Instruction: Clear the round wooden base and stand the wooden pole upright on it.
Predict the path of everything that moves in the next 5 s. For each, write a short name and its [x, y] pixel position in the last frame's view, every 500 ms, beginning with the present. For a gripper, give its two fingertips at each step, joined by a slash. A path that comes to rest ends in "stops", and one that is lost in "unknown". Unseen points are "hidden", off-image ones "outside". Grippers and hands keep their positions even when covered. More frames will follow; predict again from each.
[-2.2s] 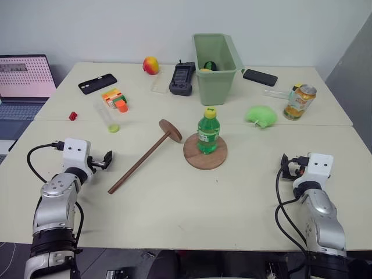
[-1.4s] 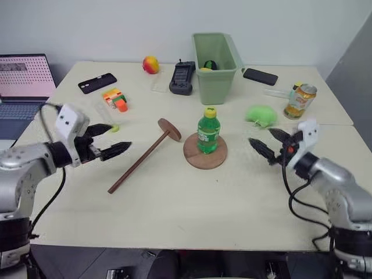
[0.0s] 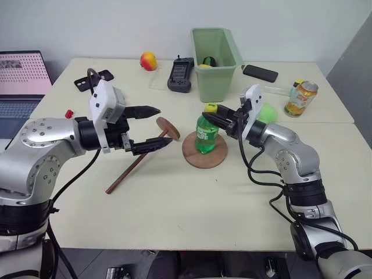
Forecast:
green soda bottle with yellow cap: [208, 130] [249, 100] [314, 110] [323, 121] [327, 122] [331, 123] [330, 122] stops
wooden pole with disc top: [151, 150] [151, 150] [151, 150] [151, 150] [151, 150] [151, 150] [151, 150] [151, 149] [151, 143] [170, 100] [203, 59]
left gripper: [173, 139]/[161, 111] [188, 133]/[176, 104] [203, 135]/[192, 106] [207, 134]/[196, 104] [184, 133]/[172, 110] [160, 133]/[147, 116] [158, 156]/[149, 141] [155, 158]/[149, 148] [154, 149]/[150, 144] [176, 110]/[172, 107] [213, 77]/[208, 75]
right gripper: [202, 113]/[214, 105] [250, 81]/[262, 74] [318, 90]/[332, 86] [324, 105]/[348, 99] [272, 116]/[291, 103] [220, 127]/[235, 107] [202, 171]/[209, 144] [201, 173]/[209, 146] [204, 170]/[213, 144] [213, 164]/[226, 140] [222, 154]/[241, 134]

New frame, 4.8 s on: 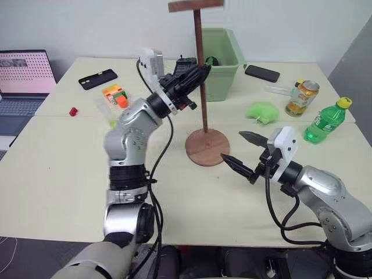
green soda bottle with yellow cap: [327, 121] [329, 122] [330, 123] [330, 123] [330, 123] [330, 123] [327, 124] [324, 124] [320, 127] [316, 131] [315, 130]
wooden pole with disc top: [200, 48] [209, 74] [214, 82] [213, 82] [214, 83] [217, 85] [220, 88] [214, 89] [211, 95] [211, 100] [208, 101]
left gripper: [211, 66]/[206, 64] [217, 93]/[212, 91] [220, 99]/[215, 96] [220, 99]/[215, 96] [220, 101]/[216, 98] [222, 103]/[217, 100] [224, 107]/[219, 103] [220, 108]/[215, 105] [217, 113]/[213, 110] [216, 117]/[212, 114] [214, 119]/[211, 115]
right gripper: [220, 153]/[238, 133] [224, 155]/[245, 137] [224, 154]/[245, 136] [224, 152]/[246, 135] [224, 150]/[245, 133] [225, 151]/[246, 134] stops

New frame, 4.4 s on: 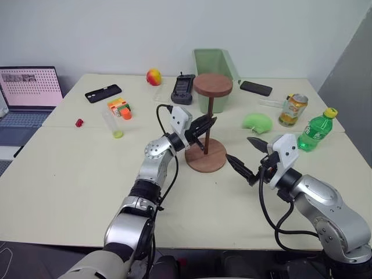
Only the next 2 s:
green soda bottle with yellow cap: [316, 131] [315, 130] [314, 129] [322, 128] [330, 127]
left gripper: [217, 117]/[213, 114] [215, 118]/[211, 115] [213, 120]/[209, 116] [207, 133]/[201, 126] [203, 148]/[191, 137]

